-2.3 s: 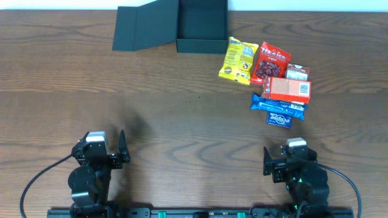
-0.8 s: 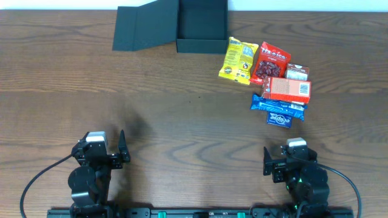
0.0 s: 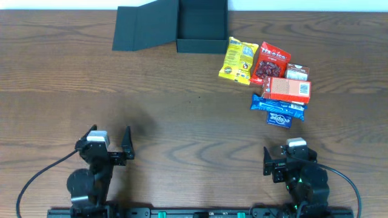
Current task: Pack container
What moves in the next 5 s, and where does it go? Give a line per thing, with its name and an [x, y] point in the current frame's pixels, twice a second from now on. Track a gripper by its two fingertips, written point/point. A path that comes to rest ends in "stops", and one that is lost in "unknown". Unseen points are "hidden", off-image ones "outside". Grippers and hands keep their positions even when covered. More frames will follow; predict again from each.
dark green box with hinged lid: [174, 25] [174, 25] [174, 25] [174, 25] [171, 36] [169, 47] [167, 53] [166, 57] stops
robot's left gripper: [96, 125]/[127, 127] [105, 103]/[136, 109] [142, 28]/[168, 35] outside/[202, 2] [200, 25]/[222, 33] [190, 51]/[211, 58] [170, 73]/[194, 78] [187, 80]/[209, 77] [171, 76]/[195, 66] [172, 80]/[187, 70] [175, 90]/[187, 81]

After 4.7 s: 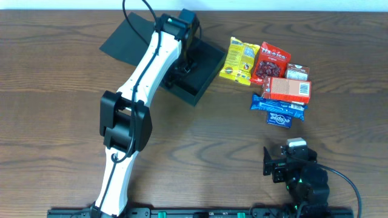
dark green box with hinged lid: [166, 58] [166, 58] [176, 66] [187, 69] [198, 72] [201, 72] [193, 67] [190, 66] [189, 67] stops
robot's left gripper: [171, 86]/[187, 75] [177, 91]/[182, 87] [163, 99]/[163, 99] [164, 90]/[164, 90] [170, 97]/[170, 98] [166, 101]/[177, 102] [167, 97]/[168, 97] [167, 98]/[167, 98] [162, 97]/[162, 98] [149, 95]/[174, 98] [142, 46]/[175, 47]

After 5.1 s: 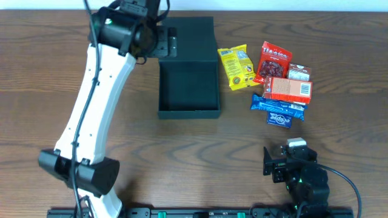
yellow snack bag: [238, 67] [238, 67] [238, 67] [238, 67] [238, 67] [238, 67] [238, 67] [238, 67] [238, 67] [238, 64] [237, 58]
robot's left gripper: [136, 43]/[169, 44] [132, 40]/[166, 43] [133, 41]/[167, 44] [133, 40]/[167, 44] [122, 36]/[156, 38] [110, 31]/[144, 30] [104, 28]/[138, 27] [99, 28]/[133, 29] stops
robot's right gripper: [266, 148]/[297, 143] [266, 148]/[297, 143] [270, 126]/[296, 128] [282, 110]/[292, 115] [261, 31]/[289, 38] [242, 35]/[268, 33] [232, 53]/[255, 46] [225, 67]/[249, 58] [226, 68]/[249, 59] [228, 69]/[247, 63] [230, 54]/[242, 50]

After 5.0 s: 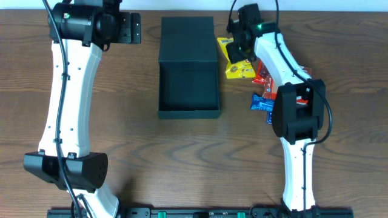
yellow snack bag: [237, 58] [236, 58] [236, 58] [236, 55] [239, 35] [208, 55] [178, 82] [179, 92] stops
robot's left gripper: [99, 26]/[133, 28] [95, 24]/[130, 28] [94, 23]/[129, 26] [93, 22]/[129, 26] [92, 21]/[128, 26] [70, 24]/[107, 23] [47, 31]/[81, 23] [46, 31]/[80, 23] stops
robot's right gripper: [230, 56]/[242, 52] [228, 38]/[250, 31] [224, 61]/[246, 55] [233, 57]/[237, 56] [238, 34]/[241, 33] [191, 60]/[194, 60] [179, 85]/[181, 84] [162, 91]/[190, 86] [180, 82]/[180, 82] [178, 99]/[178, 99] [177, 86]/[177, 86]

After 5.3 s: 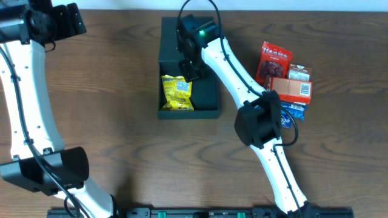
robot's left gripper: [45, 29]/[79, 20] [45, 29]/[79, 20] [46, 29]/[80, 21] [47, 29]/[81, 21] [48, 30]/[81, 22] [60, 30]/[93, 24] [67, 30]/[100, 24] [67, 29]/[100, 24] [67, 28]/[99, 22] stops
robot's right gripper: [193, 79]/[193, 79] [189, 81]/[189, 81] [194, 90]/[194, 90] [179, 96]/[179, 96] [177, 98]/[177, 98] [246, 34]/[255, 33] [262, 49]/[289, 52] [257, 61]/[283, 64] [259, 63]/[280, 66] [260, 67]/[286, 72] [266, 71]/[279, 73]

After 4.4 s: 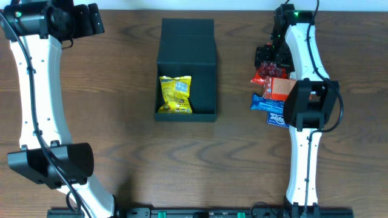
red snack bag: [272, 64] [274, 62] [276, 56] [255, 46] [210, 56] [212, 71] [200, 91] [199, 93] stops
orange carton with barcode: [288, 90] [288, 91] [287, 91] [280, 90] stops
robot's right gripper: [260, 68]/[286, 72] [264, 70]/[281, 73] [273, 67]/[276, 67] [264, 40]/[268, 41] [194, 66]/[197, 65] [213, 75]/[217, 74] [201, 92]/[204, 92] [199, 95]/[202, 95] [199, 97]/[202, 97] [185, 83]/[204, 81] [198, 94]/[198, 94]

